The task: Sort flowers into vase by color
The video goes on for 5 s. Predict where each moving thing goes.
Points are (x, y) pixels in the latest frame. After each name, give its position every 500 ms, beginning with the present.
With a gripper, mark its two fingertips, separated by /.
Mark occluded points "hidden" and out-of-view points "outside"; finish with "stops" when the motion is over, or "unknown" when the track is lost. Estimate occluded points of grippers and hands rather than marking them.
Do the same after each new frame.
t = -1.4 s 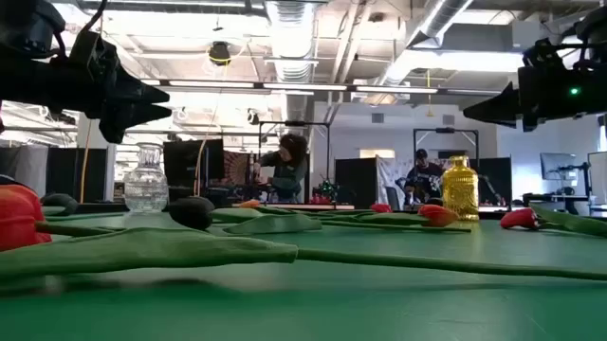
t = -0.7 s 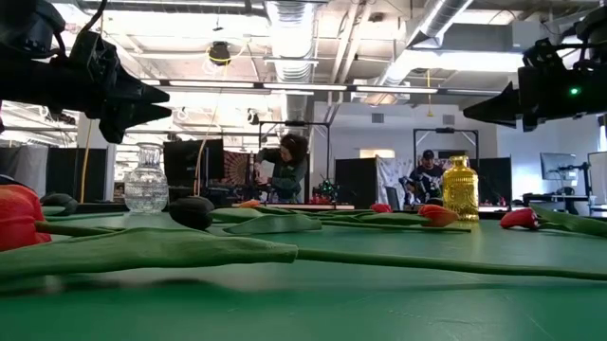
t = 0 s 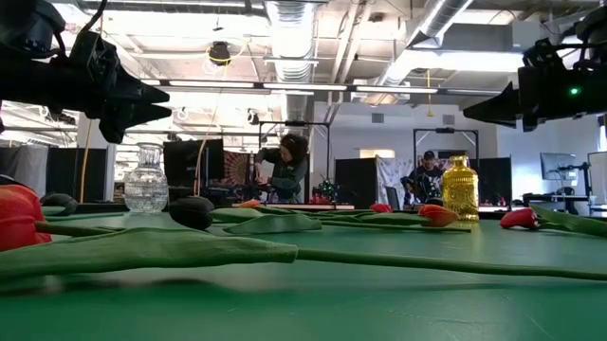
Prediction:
robot's left gripper: (171, 115)/(170, 103) (171, 115)/(170, 103) (170, 117)/(170, 99) (172, 117)/(174, 98) (191, 57)/(194, 41) (259, 52)/(263, 42) (178, 114)/(188, 105) (79, 136)/(100, 139) (39, 182)/(64, 189) (24, 198)/(47, 209) (34, 219)/(38, 221)
robot's right gripper: (464, 117)/(465, 118) (464, 117)/(465, 118) (464, 117)/(465, 118) (463, 110)/(464, 112) (457, 60)/(458, 63) (418, 31)/(419, 33) (406, 53)/(407, 55) (395, 71)/(396, 72) stops

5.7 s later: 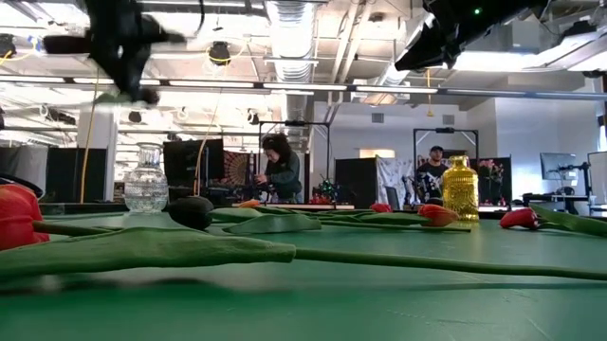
black tulip: (125, 98) (159, 27) (160, 33) (172, 45) (182, 59) (177, 69) (173, 79) (169, 89) (171, 105) (174, 114) (174, 114)
robot's left gripper: (135, 102)/(135, 102) (179, 8)/(179, 8) (169, 18)/(169, 18) (185, 28)/(185, 28) (197, 32)/(197, 32) (188, 36)/(188, 36) (193, 60)/(193, 60) (183, 69)/(183, 68) (162, 86)/(170, 83) (173, 58)/(178, 44) (201, 49)/(196, 34)
robot's right gripper: (394, 68)/(395, 70) (394, 67)/(395, 69) (392, 64)/(393, 66) (392, 62)/(393, 64) (392, 62)/(393, 64) (391, 62)/(393, 64) (391, 61)/(392, 63) (391, 61)/(392, 63) (390, 60)/(392, 62) (390, 39)/(391, 41) (411, 27)/(410, 31)

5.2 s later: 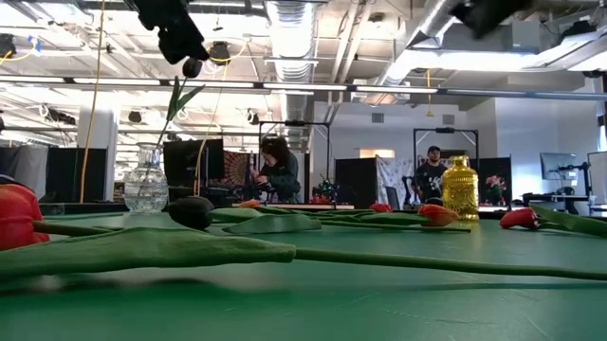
black tulip: hidden hidden hidden hidden hidden (512, 45) (454, 30) hidden hidden (295, 13) (294, 15)
robot's left gripper: (207, 59)/(203, 44) (237, 56)/(239, 40) (233, 50)/(233, 36) (231, 45)/(229, 29) (232, 46)/(231, 31) (235, 43)/(233, 28) (242, 38)/(243, 23) outside outside outside outside
robot's right gripper: (484, 41)/(477, 45) outside outside outside outside outside outside outside outside outside outside

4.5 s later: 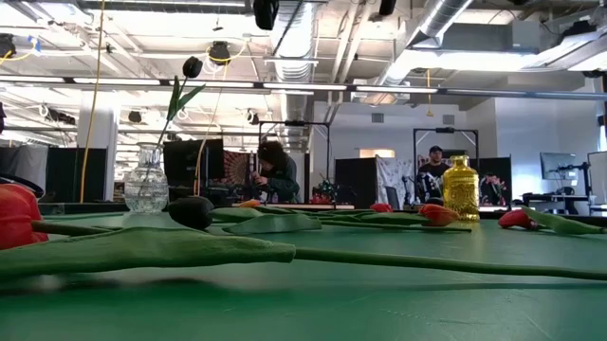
black tulip: (295, 13) (294, 15) (293, 15) (272, 19) (222, 21) (185, 24) (175, 36) (170, 52) (166, 68) (158, 98) (153, 115)
robot's left gripper: outside outside outside outside outside (191, 22)/(191, 22) (173, 46)/(174, 46) (169, 68)/(169, 68) (164, 83)/(164, 83) (160, 98)/(163, 97) (158, 105)/(169, 102)

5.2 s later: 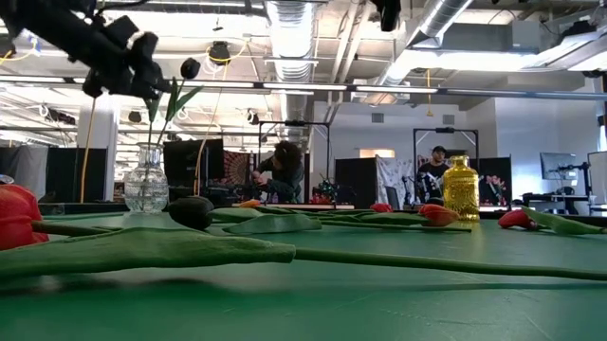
black tulip: (285, 222) (285, 222) (285, 222) (285, 222) (285, 222) (287, 222) (298, 207) (340, 129) (368, 62) (352, 21) (352, 10)
robot's left gripper: (160, 98)/(171, 92) (173, 72)/(171, 48) (197, 89)/(191, 68) (214, 104)/(209, 85) (225, 95)/(223, 76) (225, 93)/(222, 74) (227, 91)/(224, 73) (255, 27)/(254, 2) outside outside (322, 6)/outside
robot's right gripper: outside outside (345, 34)/(345, 62) (337, 119)/(337, 134) (341, 185)/(334, 186) (337, 236)/(333, 230) (338, 207)/(338, 207) (380, 146)/(380, 146) (379, 32)/(379, 33) (342, 3)/(342, 4) outside

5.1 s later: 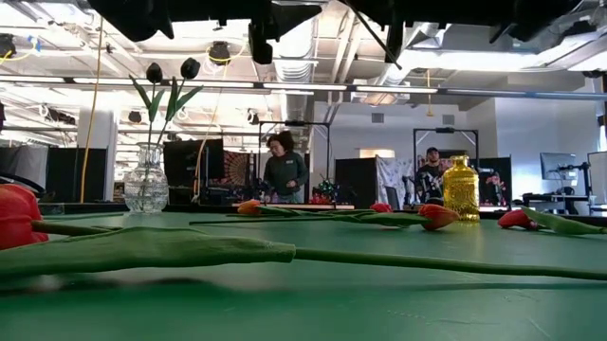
black tulip: (353, 9) (338, 15) (332, 13) (332, 14) (300, 29) (230, 48) (173, 36) (162, 42) (167, 61) (165, 81) (163, 89)
robot's left gripper: (321, 7)/outside (322, 10)/outside (325, 4)/outside outside outside outside (180, 28)/(180, 28) (170, 45)/(171, 45) (175, 65)/(175, 65) (173, 95)/(173, 95) (162, 107)/(169, 106)
robot's right gripper: outside outside outside outside/(316, 2) outside/(318, 6) outside outside outside outside outside outside

